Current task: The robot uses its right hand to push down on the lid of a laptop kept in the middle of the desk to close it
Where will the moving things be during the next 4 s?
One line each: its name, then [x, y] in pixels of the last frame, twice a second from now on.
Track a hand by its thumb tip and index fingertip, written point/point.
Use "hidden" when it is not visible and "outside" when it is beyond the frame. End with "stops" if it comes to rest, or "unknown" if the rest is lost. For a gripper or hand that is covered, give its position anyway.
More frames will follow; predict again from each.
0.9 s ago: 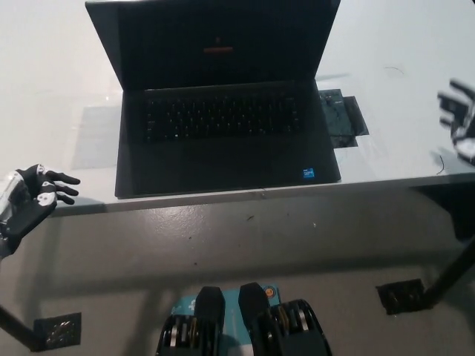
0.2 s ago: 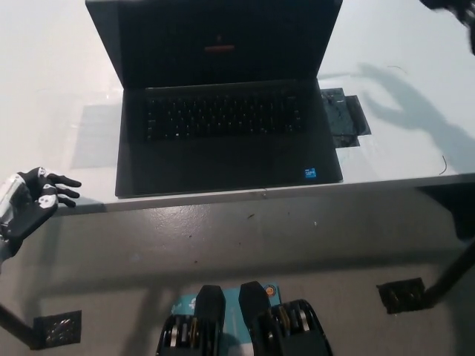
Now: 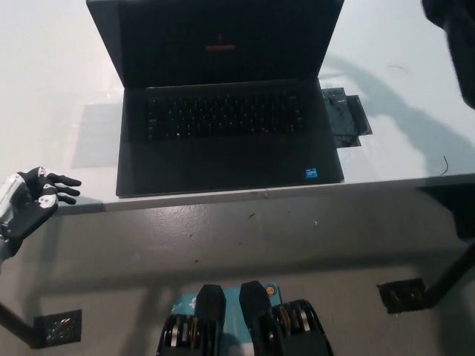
grey Dell laptop: [223, 95] [223, 95] [227, 95] [230, 109] [226, 135] stops
left robot hand: [52, 188]/[81, 183] [55, 187]/[85, 184] [57, 182]/[88, 177] [54, 174]/[85, 172] [52, 169]/[82, 167] [50, 168]/[80, 166] [50, 169]/[79, 166] [47, 174]/[78, 170] [47, 178]/[77, 174]
right robot hand: outside outside outside [282, 24]/[281, 0] [304, 149]/[292, 103] [315, 172]/[305, 129] [321, 179]/[312, 138] [410, 160]/[405, 103] [461, 182]/[463, 133]

